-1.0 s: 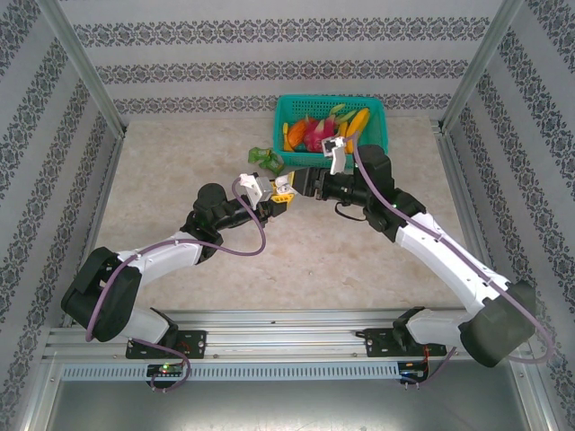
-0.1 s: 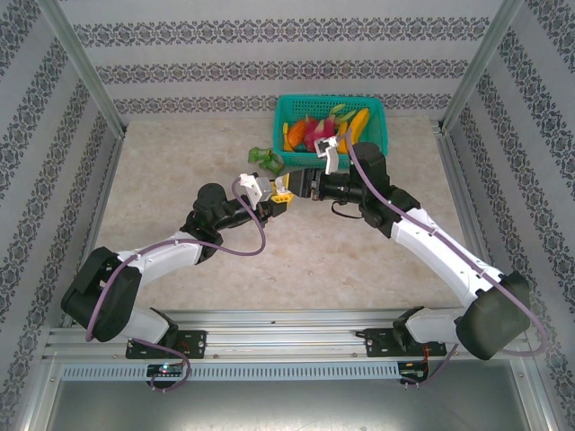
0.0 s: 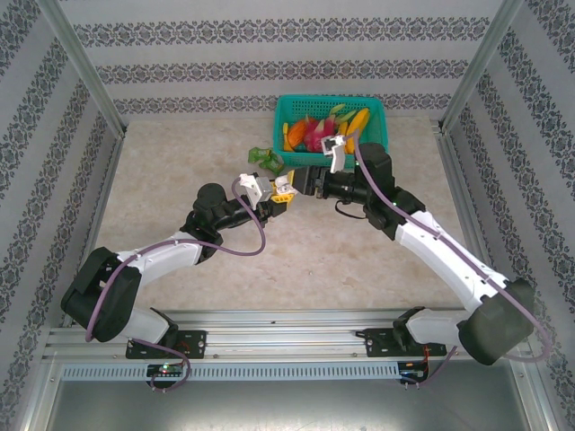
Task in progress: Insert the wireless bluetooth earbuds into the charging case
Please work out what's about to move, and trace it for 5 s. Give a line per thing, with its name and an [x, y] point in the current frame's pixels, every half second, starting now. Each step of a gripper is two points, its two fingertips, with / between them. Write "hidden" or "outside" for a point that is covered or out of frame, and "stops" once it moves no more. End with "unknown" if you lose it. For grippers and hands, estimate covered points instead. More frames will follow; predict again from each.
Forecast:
white earbud charging case: [287, 187] [289, 189] [290, 190] [291, 194] [295, 194] [297, 200] [296, 212] [297, 215] stops
robot's left gripper: [290, 188]/[293, 195] [290, 189]/[293, 195] [293, 194]/[295, 201] [295, 196]/[297, 202] [297, 194]/[299, 201] [297, 206]/[301, 209] [297, 212]/[301, 212] [288, 217]/[304, 217] [270, 207]/[296, 209] [210, 194]/[242, 206] [165, 210]/[197, 212]
robot's right gripper: [289, 176]/[299, 176] [297, 165]/[308, 165] [292, 155]/[298, 155] [288, 175]/[291, 175] [299, 181]/[305, 181] [332, 205]/[339, 206] [336, 210]/[343, 212] [336, 206]/[346, 209] [346, 197]/[374, 208] [384, 202]/[417, 212] [376, 200]/[408, 203]

